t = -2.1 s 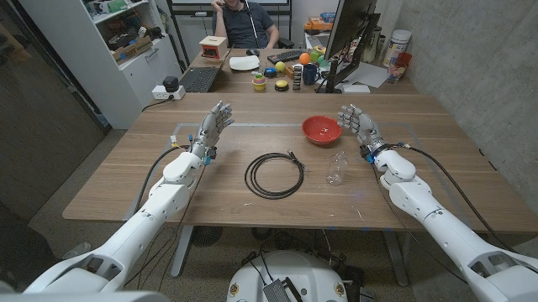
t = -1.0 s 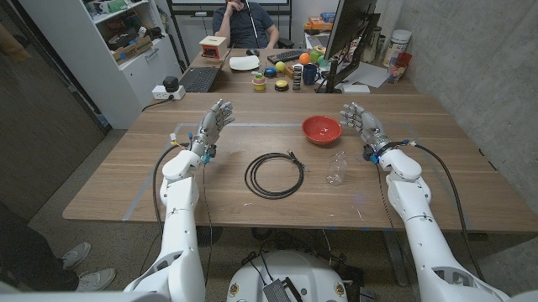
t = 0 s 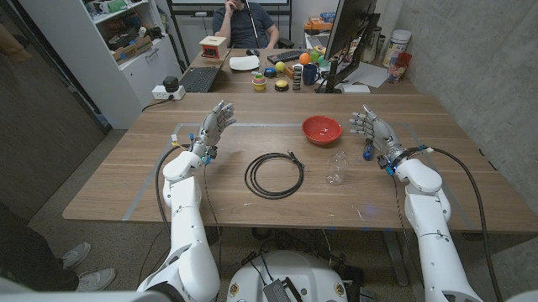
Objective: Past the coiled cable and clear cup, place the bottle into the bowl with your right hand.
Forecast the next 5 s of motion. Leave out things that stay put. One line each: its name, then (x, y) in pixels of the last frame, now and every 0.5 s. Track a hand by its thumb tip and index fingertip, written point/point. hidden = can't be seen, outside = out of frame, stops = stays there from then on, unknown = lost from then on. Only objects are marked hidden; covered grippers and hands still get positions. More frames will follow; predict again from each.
right robot hand: (364, 105)/(352, 113) (366, 114)/(357, 122) (360, 122)/(354, 129) (354, 130)/(350, 136) (347, 138)/(348, 139) (337, 145)/(348, 136) (327, 151)/(341, 138) (316, 158)/(335, 139) (320, 163)/(334, 140) (323, 168)/(334, 142) (325, 169)/(332, 147)

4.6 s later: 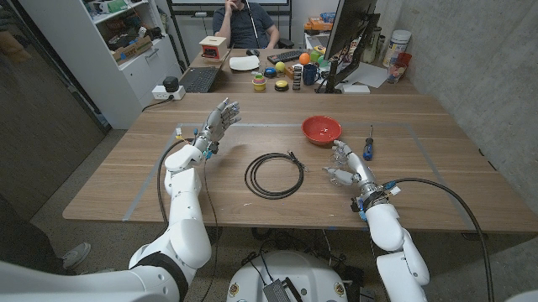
clear plastic bottle: (337, 169) (340, 170) (344, 167) (348, 158) (346, 149) (341, 143) (335, 139) (328, 135) (323, 133) (322, 129) (323, 125)
right robot hand: (324, 169)/(334, 142) (325, 169)/(331, 148) (328, 165)/(333, 148) (331, 157)/(337, 140) (329, 148)/(337, 130) (324, 141)/(332, 124) (319, 136)/(327, 119) (313, 134)/(320, 117) (308, 131)/(315, 115) (306, 128)/(313, 112) (306, 124)/(312, 109)

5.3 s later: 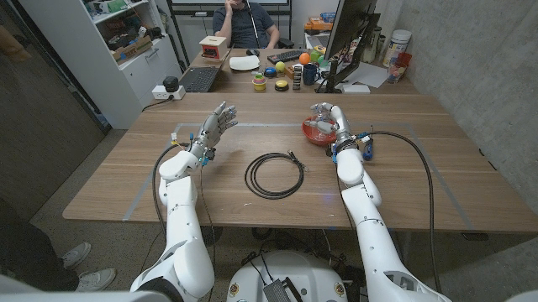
right robot hand: (305, 122)/(311, 107) (303, 121)/(309, 107) (301, 120)/(307, 107) (301, 122)/(308, 109) (302, 124)/(308, 112) (303, 122)/(311, 109) (304, 117)/(313, 106) (304, 115)/(314, 105) (303, 114)/(315, 104) (302, 112)/(317, 102) (303, 107)/(319, 99)

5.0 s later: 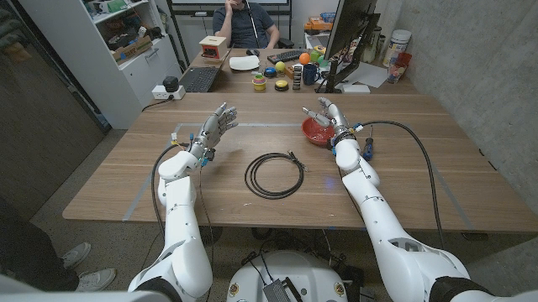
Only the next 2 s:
right robot hand: (303, 107)/(319, 99) (303, 102)/(320, 93) (303, 96)/(320, 86) (303, 90)/(320, 80) (304, 83)/(321, 72)

